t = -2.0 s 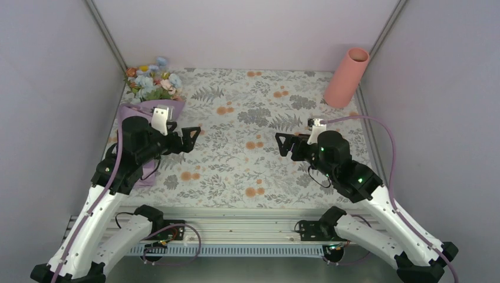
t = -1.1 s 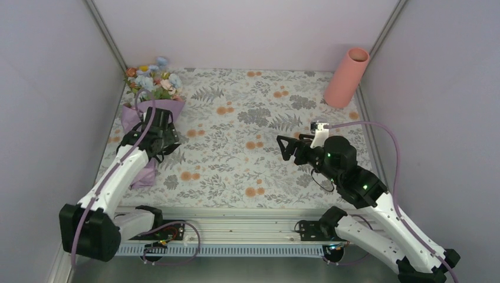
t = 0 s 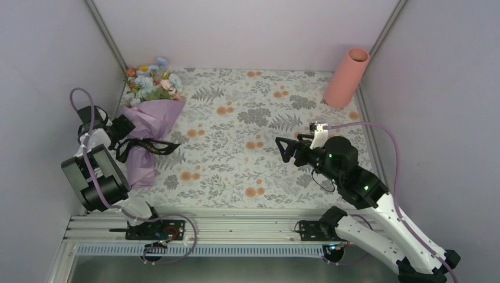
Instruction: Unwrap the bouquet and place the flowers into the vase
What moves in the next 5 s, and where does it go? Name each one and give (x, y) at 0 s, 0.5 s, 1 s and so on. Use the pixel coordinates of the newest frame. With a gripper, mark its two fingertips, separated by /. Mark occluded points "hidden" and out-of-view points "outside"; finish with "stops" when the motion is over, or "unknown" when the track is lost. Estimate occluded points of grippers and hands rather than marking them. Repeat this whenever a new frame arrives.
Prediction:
flower bouquet in purple wrapping: (151, 117) (152, 117) (164, 116) (176, 115) (181, 115) stops
black ribbon: (147, 146) (147, 146) (164, 144) (181, 142) (188, 141) stops
robot's left gripper: (117, 137)/(132, 122) (127, 126)/(140, 114) (149, 121)/(162, 112) (169, 131)/(181, 123) (174, 129)/(191, 122) (180, 121)/(200, 122) (192, 127)/(211, 135) stops
robot's right gripper: (277, 139)/(298, 136) (281, 141)/(302, 136) (282, 142)/(303, 138) (281, 140)/(303, 138) (291, 116)/(319, 121) (308, 101)/(335, 107) (328, 82)/(349, 87) (338, 54)/(358, 60) (338, 50)/(358, 56) (339, 54)/(359, 59) (335, 56)/(355, 59)

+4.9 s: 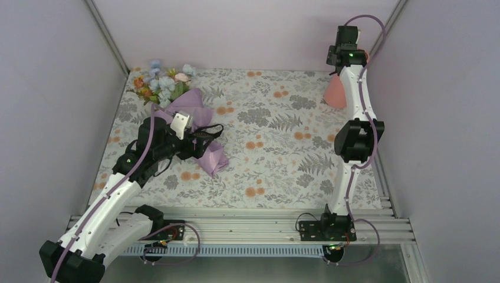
pink vase: (346, 79) (347, 80) (347, 81) (346, 83) (342, 87) (323, 94) (299, 102) (289, 103) (294, 96) stops
robot's right gripper: (336, 56)/(355, 59) (336, 55)/(356, 57) (335, 56)/(355, 57) (333, 61)/(349, 62) (328, 79)/(332, 79) (306, 87)/(310, 87) (274, 98)/(277, 98) (279, 92)/(282, 92) (285, 77)/(292, 77) (288, 68)/(296, 67) (286, 64)/(300, 63)

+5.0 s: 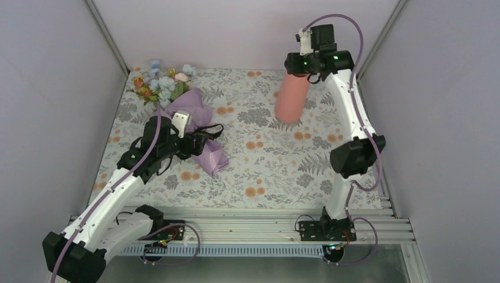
flower bouquet in purple wrapping: (181, 115) (181, 115) (181, 115) (181, 115) (181, 115) (182, 115) (186, 118) (195, 123) (197, 124) stops
black ribbon: (188, 141) (188, 141) (188, 141) (188, 141) (188, 141) (189, 141) (195, 143) (209, 148) (211, 149) stops
robot's left gripper: (185, 130)/(208, 136) (192, 138)/(210, 138) (203, 146)/(218, 144) (204, 145)/(220, 142) (180, 139)/(197, 132) (182, 146)/(197, 140) (184, 146)/(196, 142) (191, 149)/(202, 147) (187, 157)/(195, 148) (192, 160)/(196, 149) (193, 162)/(196, 151)
robot's right gripper: (286, 64)/(300, 63) (281, 80)/(294, 79) (262, 116)/(273, 115) (236, 140)/(247, 137) (212, 144)/(222, 141) (209, 151)/(219, 148) (219, 153)/(222, 153) (236, 157)/(237, 157) (243, 156)/(250, 155) (247, 151)/(255, 149) (248, 151)/(257, 149)

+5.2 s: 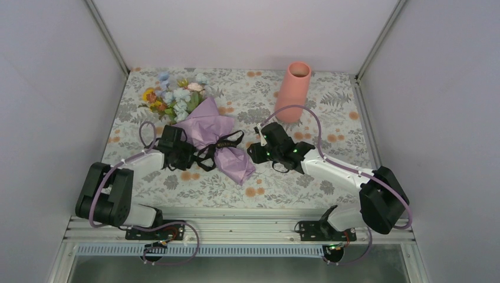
robot's left gripper: (193, 160)/(196, 151) (192, 159)/(193, 155) (187, 163)/(187, 162) (184, 157)/(184, 156) (189, 151)/(189, 151) (185, 157)/(185, 157) (172, 162)/(176, 151) (174, 164)/(177, 156) (176, 167)/(179, 160) (178, 162)/(178, 162) (174, 159)/(175, 158)

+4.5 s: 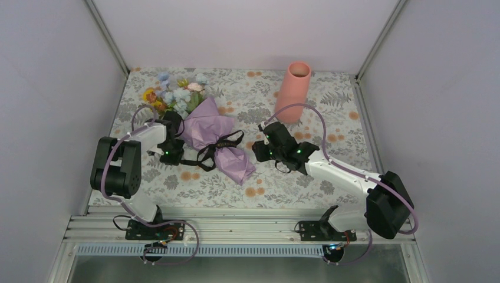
flower bouquet in purple wrapping: (198, 125) (197, 126) (195, 127) (193, 128) (190, 129) (189, 130) (191, 129) (194, 127) stops
black ribbon: (207, 152) (206, 150) (206, 147) (203, 146) (199, 149) (195, 156) (195, 155) (198, 150) (204, 145) (210, 139) (216, 132)
robot's left gripper: (178, 162)/(178, 162) (174, 158)/(175, 158) (172, 137)/(172, 137) (168, 125)/(168, 124) (170, 122)/(170, 121) (167, 141)/(167, 140) (160, 141)/(160, 141) (151, 141)/(152, 140) (142, 138)/(142, 138) (139, 135)/(139, 134) (124, 103)/(124, 102)
robot's right gripper: (253, 147)/(262, 145) (252, 148)/(261, 146) (242, 146)/(251, 144) (222, 140)/(231, 137) (213, 147)/(219, 138) (208, 155)/(213, 144) (213, 146)/(213, 145) (224, 138)/(225, 138) (240, 129)/(240, 129) (281, 117)/(282, 117) (303, 121)/(303, 121)

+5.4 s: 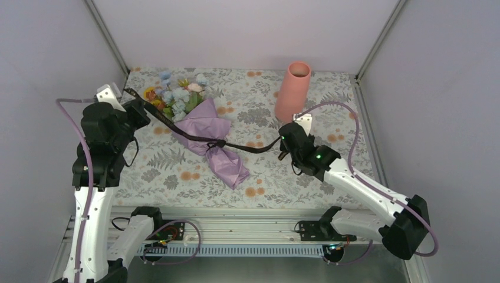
flower bouquet in purple wrapping: (196, 127) (196, 127) (196, 127) (196, 127) (196, 127) (196, 126) (198, 131) (201, 136) stops
black ribbon: (205, 136) (209, 143) (214, 151) (214, 151) (214, 151) (214, 150) (222, 152) (230, 154) stops
robot's left gripper: (140, 100)/(140, 99) (147, 121)/(147, 120) (142, 131)/(161, 123) (147, 132)/(172, 127) (146, 129)/(171, 125) (145, 129)/(170, 125) (151, 130)/(174, 125) (177, 149)/(191, 142) (181, 152)/(194, 145) (183, 153)/(195, 147) (186, 153)/(197, 147)
robot's right gripper: (291, 131)/(295, 131) (257, 136)/(267, 136) (222, 139)/(229, 140) (212, 142)/(218, 145) (209, 145)/(216, 149) (212, 144)/(213, 145) (209, 146)/(210, 146) (215, 160)/(216, 160) (214, 164)/(215, 163) (217, 164)/(223, 159) (213, 164)/(217, 157)

